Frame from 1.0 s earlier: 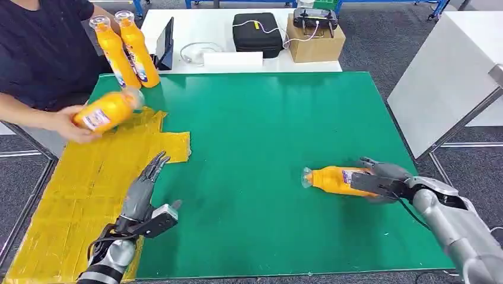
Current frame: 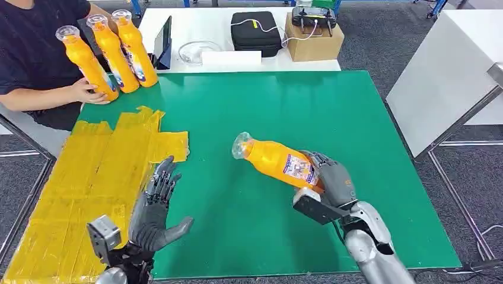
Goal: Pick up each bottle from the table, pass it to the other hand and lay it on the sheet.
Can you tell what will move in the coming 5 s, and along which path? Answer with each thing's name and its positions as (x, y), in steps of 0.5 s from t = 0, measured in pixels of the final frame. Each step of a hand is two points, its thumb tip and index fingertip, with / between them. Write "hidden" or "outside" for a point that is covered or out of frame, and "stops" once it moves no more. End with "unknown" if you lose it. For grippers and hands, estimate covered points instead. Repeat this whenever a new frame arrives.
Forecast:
orange juice bottle: (281, 164) (261, 173) (241, 182) (212, 203) (184, 227) (183, 229) (184, 230) (186, 231) (140, 198) (110, 202) (81, 212)
left robot hand: (191, 220)/(171, 157) (191, 227)/(170, 161) (190, 234)/(168, 165) (188, 237)/(167, 164) (183, 237)/(167, 161) (179, 234)/(164, 177) (176, 228)/(163, 205) (178, 228)/(167, 216) (162, 187)/(146, 184) (140, 185)/(123, 184) (132, 212)/(124, 186)
right robot hand: (299, 191)/(303, 153) (281, 200)/(283, 158) (262, 209)/(262, 164) (236, 229)/(233, 181) (213, 252)/(205, 204) (210, 254)/(202, 206) (210, 256)/(203, 209) (211, 258)/(204, 210) (237, 250)/(244, 187) (266, 238)/(267, 173) (281, 229)/(274, 166)

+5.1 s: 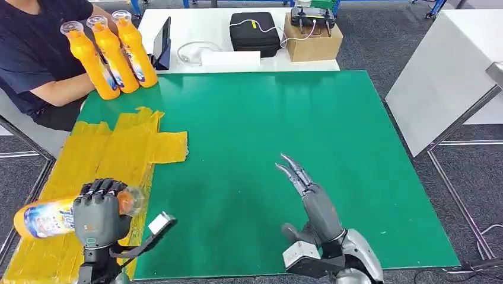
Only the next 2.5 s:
orange juice bottle: (75, 214) (112, 225) (125, 216) (137, 207) stops
left robot hand: (130, 217)/(124, 186) (157, 234)/(161, 208) (172, 230)/(167, 196) (186, 225)/(173, 185) (177, 204)/(169, 173) (167, 188)/(165, 166)
right robot hand: (284, 227)/(276, 164) (284, 217)/(273, 157) (278, 219)/(269, 159) (273, 220)/(264, 162) (262, 229)/(253, 173) (255, 235)/(245, 181)

